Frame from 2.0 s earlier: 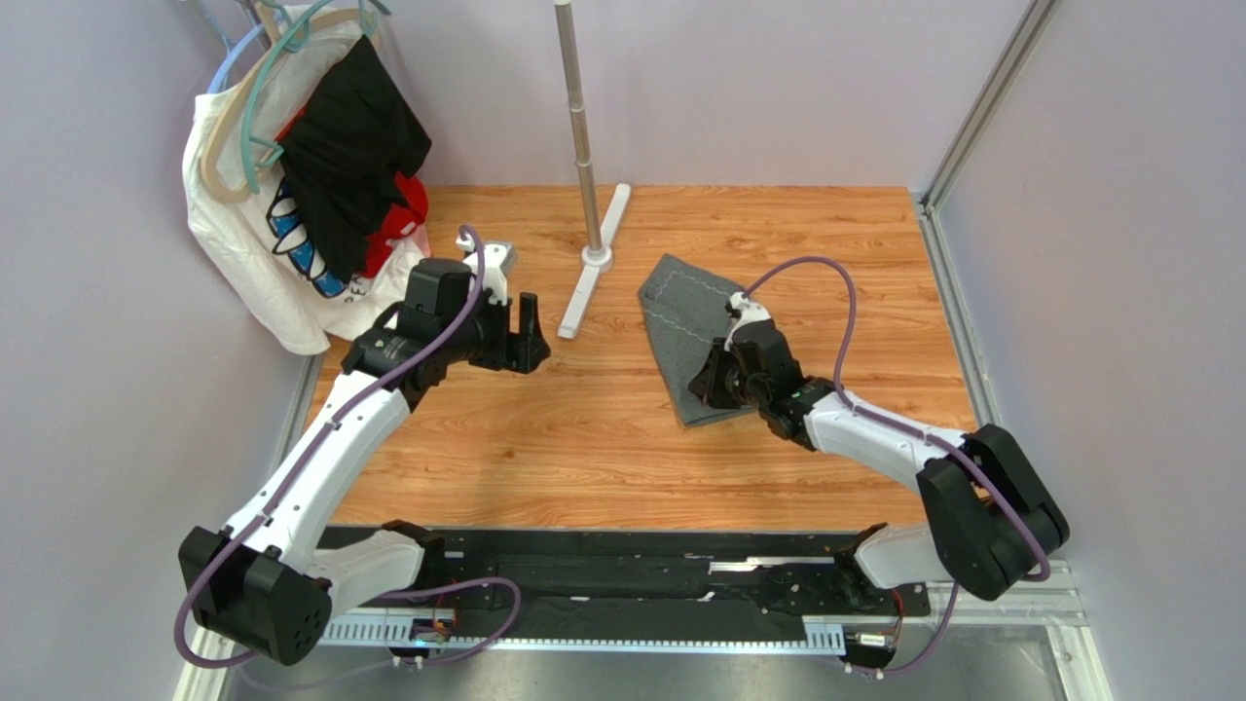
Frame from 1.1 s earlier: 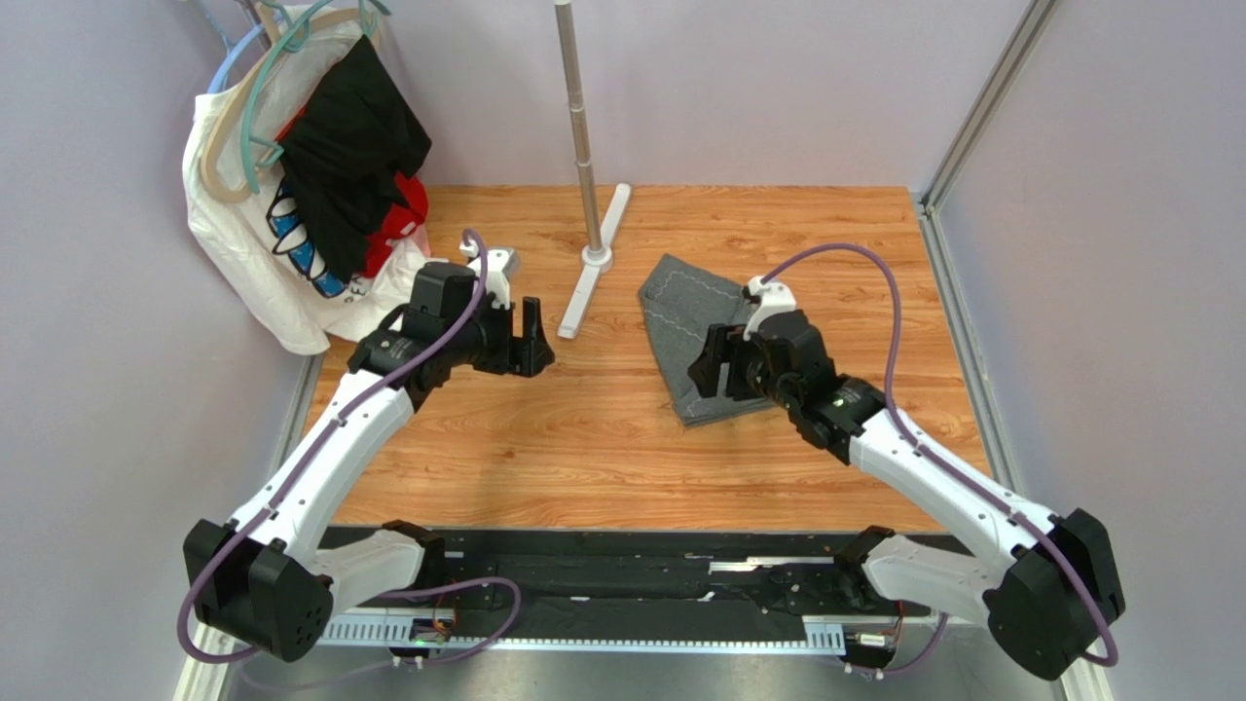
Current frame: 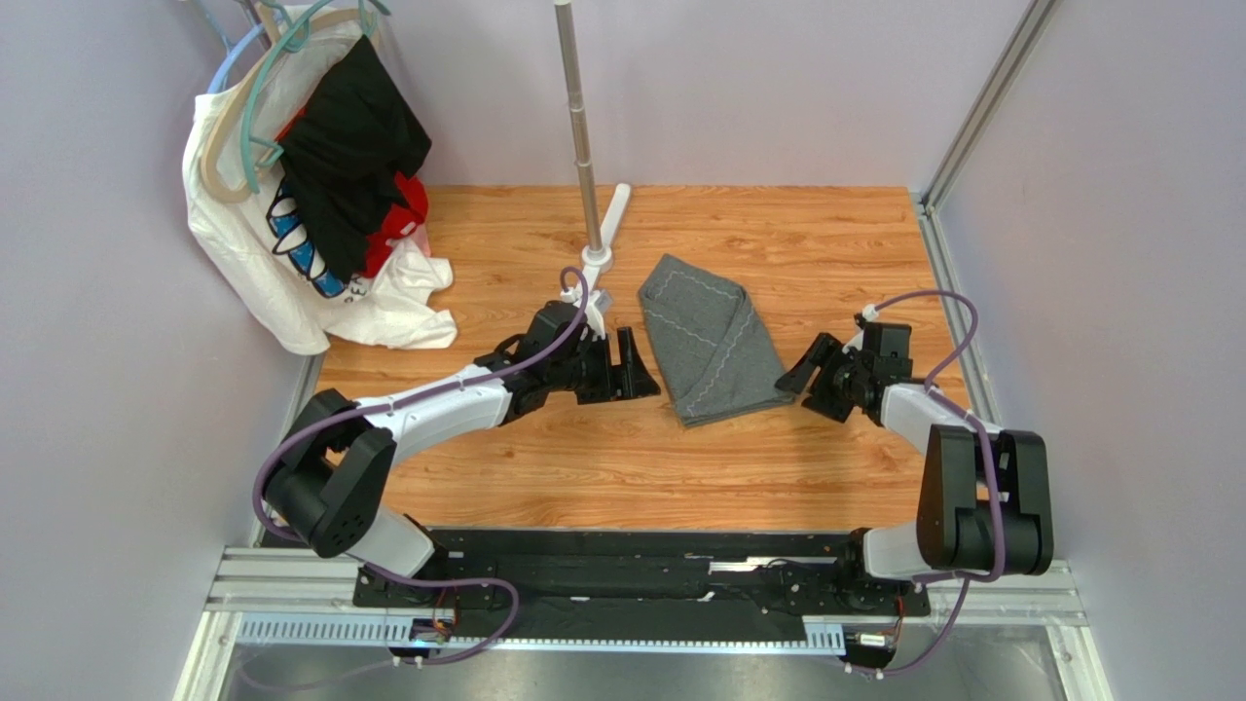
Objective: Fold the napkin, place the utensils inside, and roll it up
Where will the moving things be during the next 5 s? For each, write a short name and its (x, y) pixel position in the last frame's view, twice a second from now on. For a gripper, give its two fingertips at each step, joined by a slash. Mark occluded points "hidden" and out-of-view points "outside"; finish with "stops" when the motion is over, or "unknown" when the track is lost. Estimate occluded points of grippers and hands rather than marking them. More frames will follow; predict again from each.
gray cloth napkin: (709, 345) (709, 345) (713, 358) (713, 379) stops
robot's left gripper: (626, 393)/(659, 389) (623, 392)/(657, 388) (588, 388)/(622, 385) (578, 428)/(610, 423) (620, 431)/(647, 425) (636, 440)/(649, 437) (651, 428)/(651, 428) (658, 405)/(658, 405) (646, 416)/(646, 416) (633, 420)/(644, 423) (634, 417)/(652, 420)
robot's right gripper: (778, 382)/(803, 400) (781, 391)/(789, 397) (768, 420)/(776, 425) (750, 453)/(774, 467) (752, 451)/(778, 467) (752, 451)/(779, 467) (753, 451)/(780, 467) (753, 450)/(780, 465) (753, 449)/(779, 464) (744, 450)/(770, 465) (744, 455)/(758, 464)

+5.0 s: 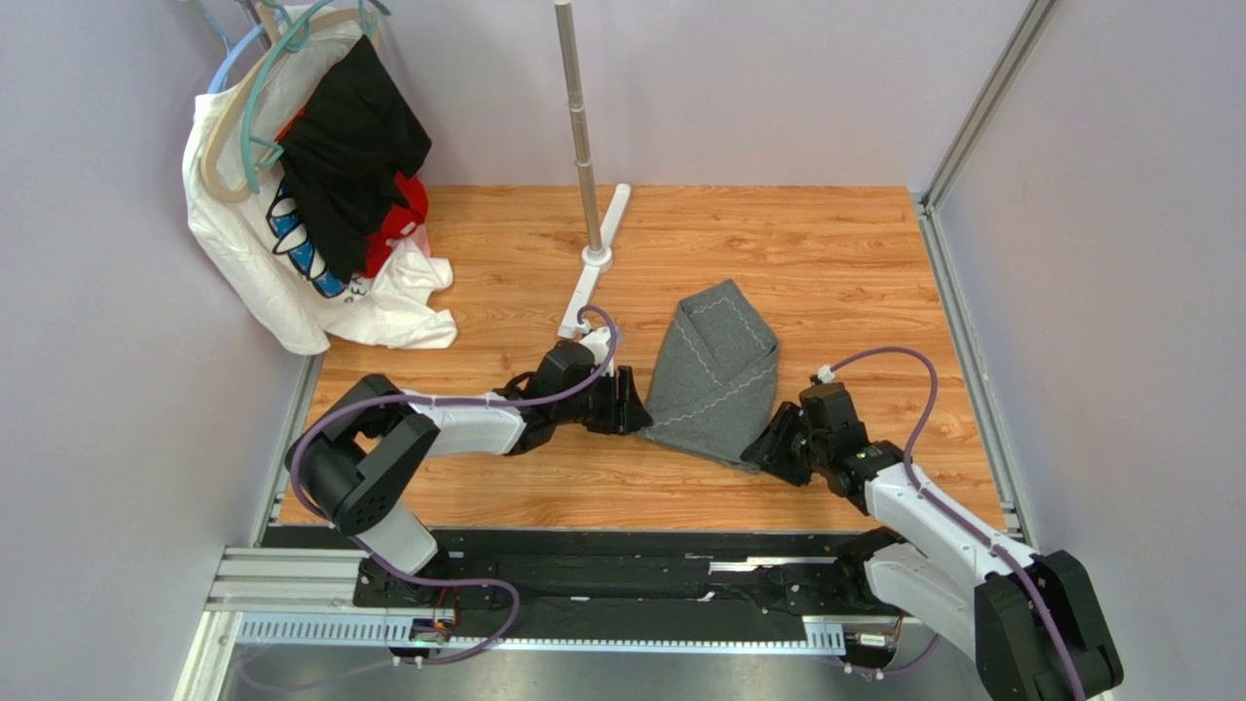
gray cloth napkin: (713, 380) (713, 380) (714, 380) (703, 385) (695, 389) (693, 389) (691, 389) (689, 389) (682, 413) stops
robot's left gripper: (634, 417)/(652, 420) (648, 422)/(656, 423) (657, 424)/(657, 424) (641, 429)/(641, 429) (626, 434)/(626, 434) (622, 436)/(622, 436) (620, 436)/(620, 436) (609, 434)/(621, 431) (563, 419)/(589, 416) (601, 411)/(622, 427) (634, 440)/(647, 463)
robot's right gripper: (744, 455)/(758, 464) (745, 456)/(757, 464) (742, 449)/(768, 463) (727, 432)/(757, 431) (662, 457)/(689, 437) (648, 479)/(669, 456) (647, 464)/(663, 450) (650, 457)/(650, 457) (643, 473)/(643, 473) stops

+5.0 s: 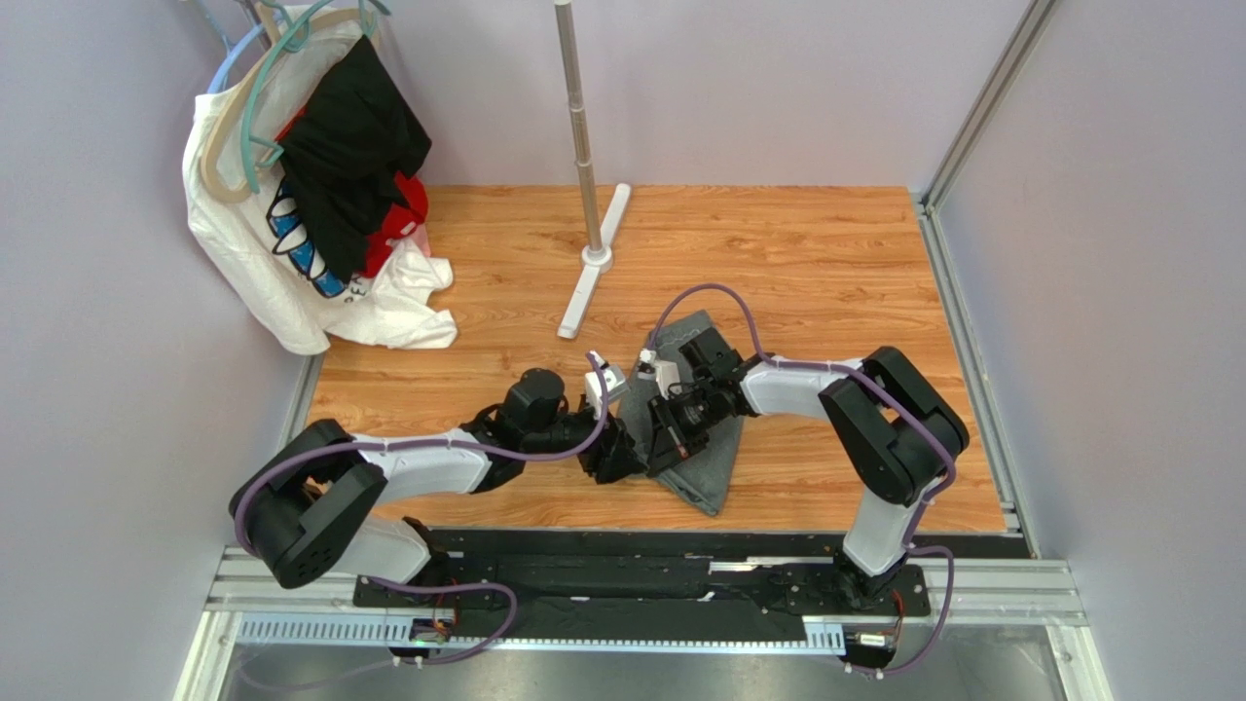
robot's left gripper: (635, 443)/(648, 466) (637, 441)/(652, 466) (636, 453)/(650, 478) (643, 456)/(652, 471) (652, 460)/(652, 460) (655, 466)/(655, 466) (654, 467)/(654, 467) (654, 468)/(654, 468) (651, 478)/(651, 478) stops
robot's right gripper: (649, 471)/(649, 471) (649, 471)/(649, 471) (652, 467)/(652, 467) (654, 464)/(654, 464) (653, 459)/(659, 459) (701, 422)/(721, 430) (685, 448)/(713, 436) (672, 482)/(701, 459) (669, 485)/(695, 460) (660, 495)/(676, 479) (659, 484)/(663, 480)

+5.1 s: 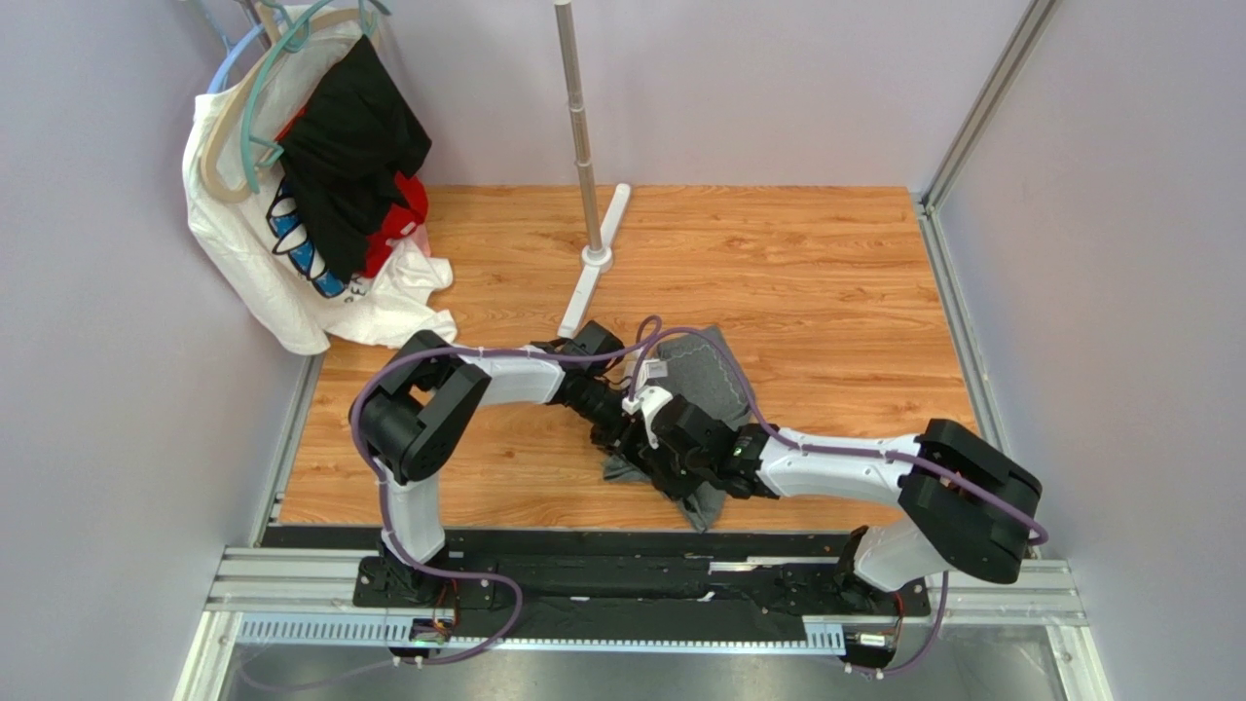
gray cloth napkin: (687, 423) (689, 426) (690, 426) (692, 424) (695, 423) (697, 423) (697, 423) (699, 423) (699, 423) (707, 423) (712, 418)
robot's left gripper: (643, 472)/(652, 474) (633, 465)/(648, 472) (622, 418)/(644, 438) (616, 424)/(636, 447) (622, 438)/(638, 461) (630, 454)/(642, 471) (631, 443)/(646, 465) (631, 436)/(648, 463) (643, 450)/(646, 455) (650, 446)/(650, 446) (656, 447)/(656, 447)
robot's right gripper: (657, 484)/(661, 480) (650, 481)/(654, 479) (652, 480)/(655, 478) (658, 479)/(660, 478) (663, 475)/(665, 475) (665, 474)/(667, 474) (665, 474)/(667, 474) (664, 474)/(666, 474) (665, 474)/(666, 474) (666, 464)/(681, 465) (693, 438)/(721, 429)

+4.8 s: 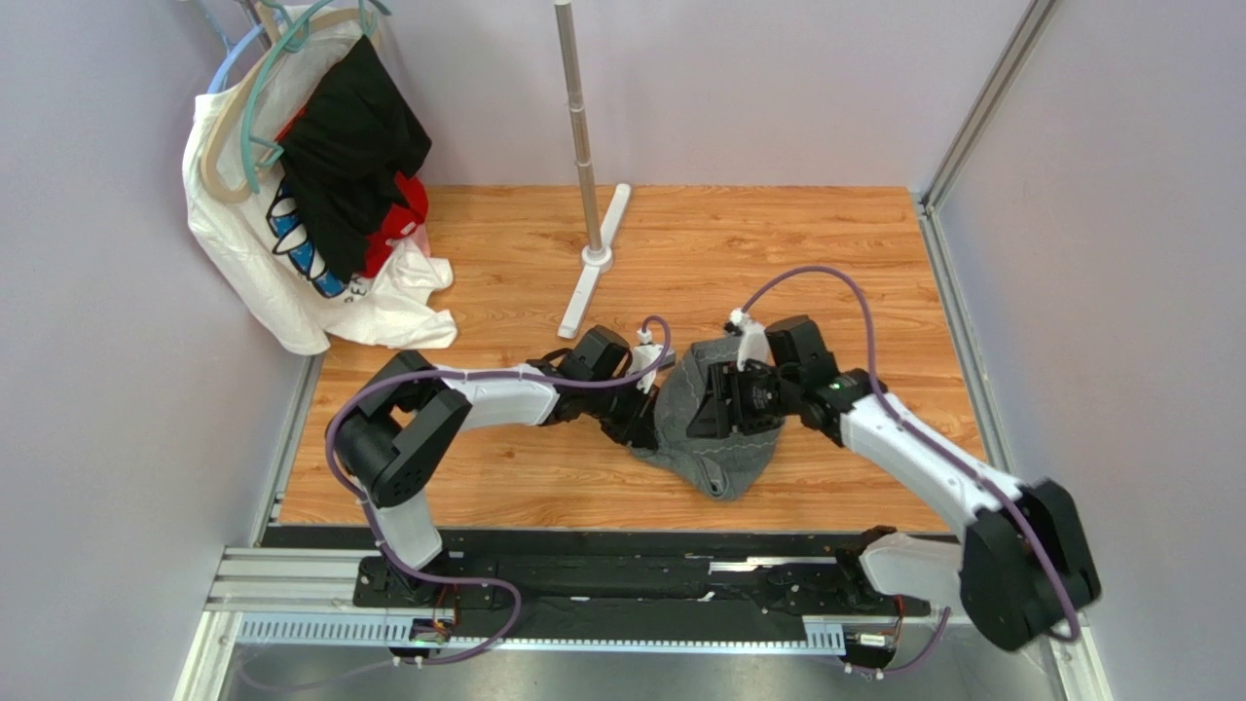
robot's left gripper: (656, 447)/(656, 447) (654, 449)/(654, 449) (651, 451)/(651, 451) (652, 452)/(652, 452) (654, 454)/(654, 454) (653, 454)/(653, 454) (653, 454)/(653, 454) (653, 454)/(653, 454) (654, 452)/(654, 452) (630, 438)/(655, 447) (583, 423)/(620, 431)
robot's right gripper: (687, 434)/(711, 429) (698, 487)/(730, 474) (718, 490)/(720, 490) (729, 497)/(730, 497) (724, 494)/(750, 490) (667, 477)/(691, 458) (664, 488)/(684, 467) (670, 484)/(688, 465) (679, 472)/(681, 470) (660, 477)/(661, 477) (665, 489)/(665, 489)

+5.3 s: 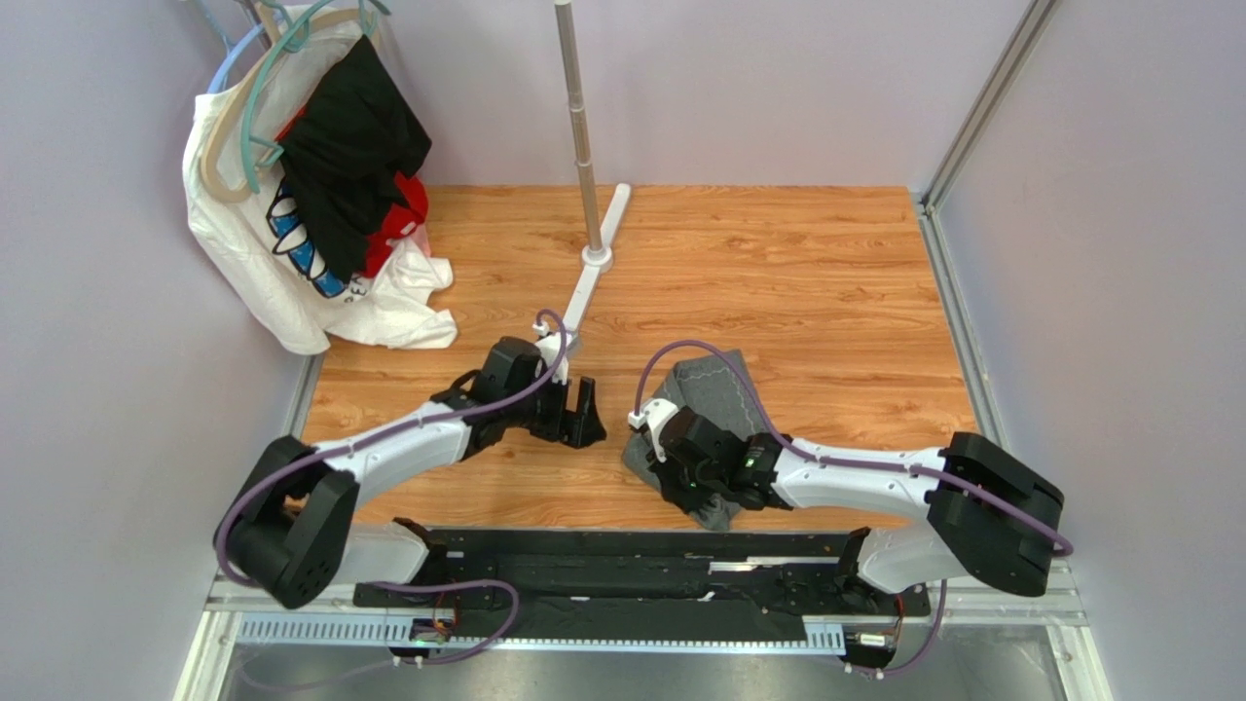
robot's left gripper: (568, 422)/(604, 434) (620, 411)/(639, 439) (654, 430)/(664, 457) (655, 442)/(665, 467) (650, 447)/(661, 468) (649, 448)/(660, 466) (655, 451)/(658, 456) (656, 452)/(656, 452) (653, 456)/(653, 456) stops
robot's right gripper: (666, 495)/(667, 495) (668, 498)/(668, 497) (668, 496)/(669, 496) (669, 494)/(670, 494) (671, 491)/(671, 491) (673, 489)/(673, 489) (673, 488)/(674, 487) (677, 479)/(683, 476) (692, 454)/(710, 445) (697, 485)/(717, 473) (701, 489)/(723, 477)

